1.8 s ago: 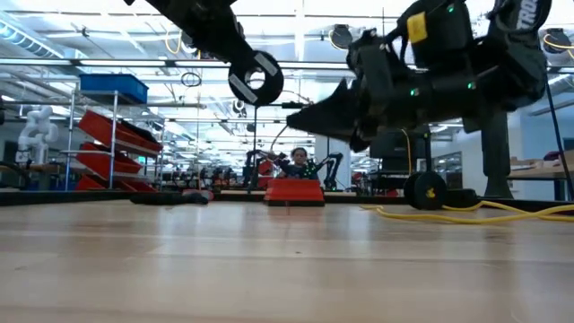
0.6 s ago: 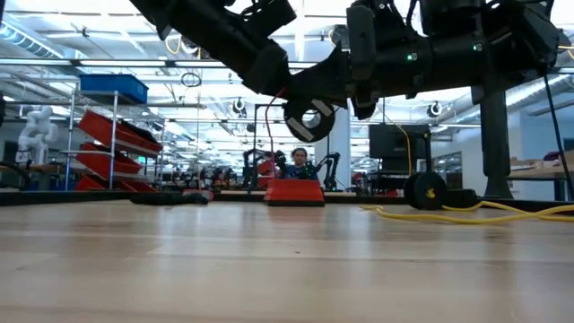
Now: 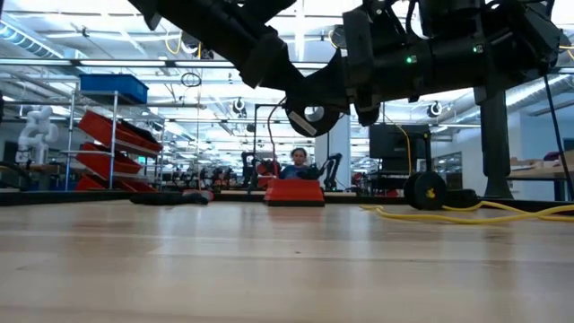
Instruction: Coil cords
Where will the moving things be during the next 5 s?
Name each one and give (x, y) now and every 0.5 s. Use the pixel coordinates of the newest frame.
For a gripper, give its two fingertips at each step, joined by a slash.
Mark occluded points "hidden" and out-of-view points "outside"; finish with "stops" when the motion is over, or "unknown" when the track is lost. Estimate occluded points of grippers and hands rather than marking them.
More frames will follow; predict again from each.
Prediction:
black wire spool: (313, 112) (318, 107) (324, 98) (326, 95) (323, 92) (312, 103) (309, 109) (307, 120) (308, 124) (320, 115) (334, 103)
red wire: (270, 121) (262, 112) (276, 116) (287, 115) (303, 117) (326, 113) (335, 74) (333, 64) (326, 56) (330, 77) (338, 106)
robot's left gripper: (313, 90)/(313, 90) (318, 84)/(318, 84) (324, 70)/(324, 71) (323, 71)/(324, 72) (323, 67)/(323, 67) (311, 80)/(312, 81) (312, 87)/(312, 88) (310, 101)/(310, 102) (305, 112)/(305, 112) (325, 95)/(325, 95) (332, 88)/(332, 88)
robot's right gripper: (290, 93)/(290, 93) (283, 84)/(283, 84) (287, 103)/(287, 103) (291, 95)/(291, 95) (300, 100)/(300, 100) (331, 81)/(331, 81) (340, 39)/(340, 39) (332, 19)/(332, 19) outside (319, 24)/(319, 24) (320, 58)/(320, 58)

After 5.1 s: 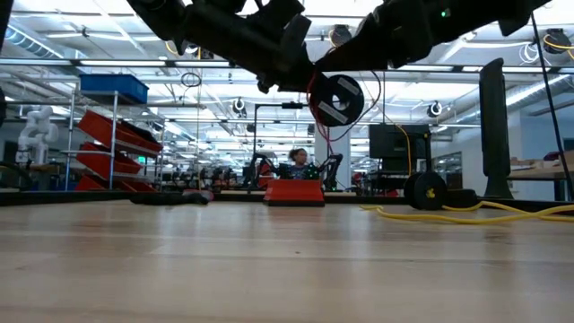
black wire spool: (336, 100) (335, 99) (332, 94) (337, 78) (342, 72) stops
red wire: (339, 111) (320, 128) (307, 131) (310, 134) (320, 137) (331, 147) (326, 177) (322, 183) stops
robot's left gripper: (332, 87)/(333, 87) (332, 85)/(332, 85) (327, 76)/(328, 76) (333, 63)/(333, 63) (338, 59)/(339, 59) stops
robot's right gripper: (320, 66)/(320, 66) (299, 87)/(299, 87) (283, 102)/(283, 102) (313, 132)/(313, 132) (345, 146)/(345, 146) (332, 142)/(336, 142) (376, 216)/(378, 217) (412, 192)/(416, 191) (347, 125)/(349, 129) (304, 124)/(304, 131) (287, 143)/(288, 148)

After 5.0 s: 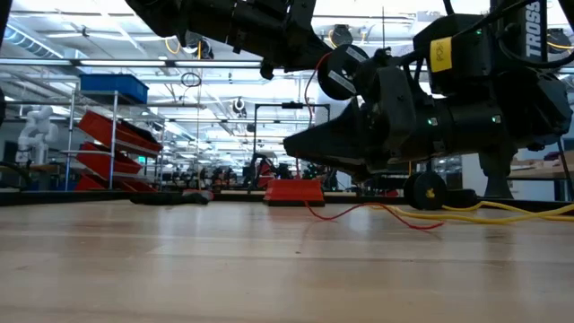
black wire spool: (344, 72) (344, 72) (328, 91) (312, 110) (299, 125) (268, 152) (269, 152) (301, 126) (323, 85) (336, 57) (322, 59)
red wire: (318, 182) (320, 182) (330, 182) (341, 182) (349, 182) (344, 184) (326, 176) (284, 163) (309, 155) (329, 151) (343, 152)
robot's left gripper: (339, 59)/(340, 59) (340, 59)/(340, 59) (346, 60)/(346, 60) (316, 91)/(316, 90) (303, 108)/(303, 108) (279, 133)/(279, 134) (278, 136)/(278, 136) (303, 111)/(303, 111) (321, 73)/(322, 73) (330, 45)/(330, 45) (319, 41)/(319, 40)
robot's right gripper: (287, 143)/(288, 148) (295, 150)/(295, 151) (306, 176)/(306, 176) (334, 169)/(334, 169) (334, 165)/(334, 165) (336, 164)/(336, 164) (319, 121)/(319, 121) (276, 84)/(276, 84) (293, 100)/(293, 100) (309, 106)/(309, 106) (335, 128)/(335, 128)

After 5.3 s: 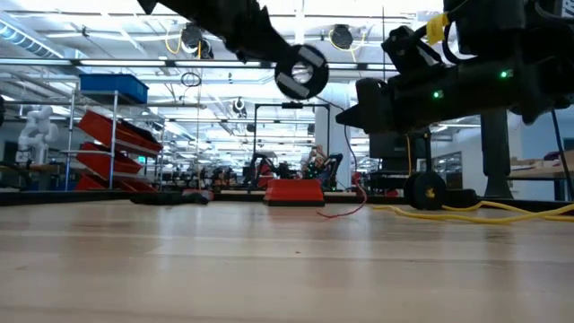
black wire spool: (301, 72) (305, 90) (309, 108) (313, 97) (321, 74) (325, 62) (326, 57) stops
red wire: (351, 153) (350, 150) (349, 147) (348, 137) (347, 121) (348, 114) (349, 113) (370, 98) (367, 99) (364, 101) (361, 102)
robot's left gripper: (300, 56)/(300, 56) (297, 83)/(297, 83) (306, 96)/(306, 97) (311, 78)/(311, 78) (316, 59)/(316, 59) (318, 47)/(318, 47) (318, 42)/(318, 42) (318, 41)/(319, 41) stops
robot's right gripper: (341, 122)/(341, 122) (334, 94)/(334, 94) (324, 81)/(324, 81) (316, 64)/(316, 65) (317, 67)/(318, 67) (318, 58)/(318, 58) (352, 68)/(352, 68) (373, 46)/(376, 47) (375, 52)/(380, 52) (367, 68)/(370, 68) (370, 69)/(374, 69)

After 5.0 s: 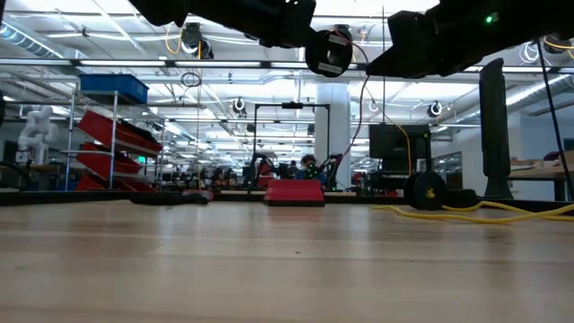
black wire spool: (329, 54) (329, 53) (330, 53) (331, 54) (330, 55) (330, 56) (331, 54) (331, 54) (331, 54) (329, 66) (327, 81)
red wire: (361, 102) (354, 102) (341, 97) (337, 97) (347, 130) (371, 148) (377, 147) (377, 147) (377, 150) (379, 138) (378, 122)
robot's left gripper: (320, 39)/(321, 39) (320, 38)/(321, 38) (320, 38)/(321, 38) (321, 40)/(322, 40) (321, 41)/(322, 41) (321, 42)/(322, 42) (322, 40)/(323, 40) (322, 40)/(323, 40) (322, 40)/(323, 40) (322, 43)/(323, 43) (320, 62)/(320, 62)
robot's right gripper: (370, 69)/(374, 69) (363, 85)/(367, 85) (348, 92)/(350, 92) (346, 83)/(346, 83) (342, 76)/(343, 76) (354, 81)/(355, 81) (367, 122)/(376, 118) (363, 134)/(371, 130) (367, 143)/(368, 142) (374, 147)/(374, 147) (378, 100)/(378, 100)

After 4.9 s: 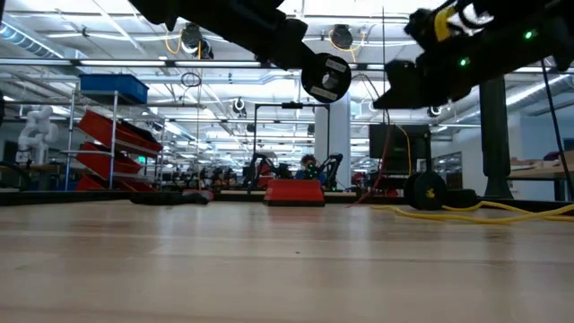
black wire spool: (326, 78) (330, 92) (335, 79) (340, 72) (341, 73) (333, 41) stops
red wire: (382, 125) (364, 112) (333, 118) (324, 126) (335, 149) (326, 113) (307, 113) (291, 113) stops
robot's left gripper: (320, 61)/(320, 61) (324, 76)/(324, 76) (327, 63)/(328, 64) (329, 58)/(330, 58) (331, 55)/(332, 55) (323, 29)/(324, 29) (324, 32)/(324, 32) stops
robot's right gripper: (377, 108)/(377, 108) (361, 73)/(361, 73) (332, 73)/(332, 73) (317, 96)/(317, 96) (329, 114)/(329, 114) (333, 121)/(334, 120) (338, 135)/(338, 135) (318, 142)/(321, 140) (299, 139)/(306, 138) (288, 141)/(295, 141) (278, 129)/(285, 130)

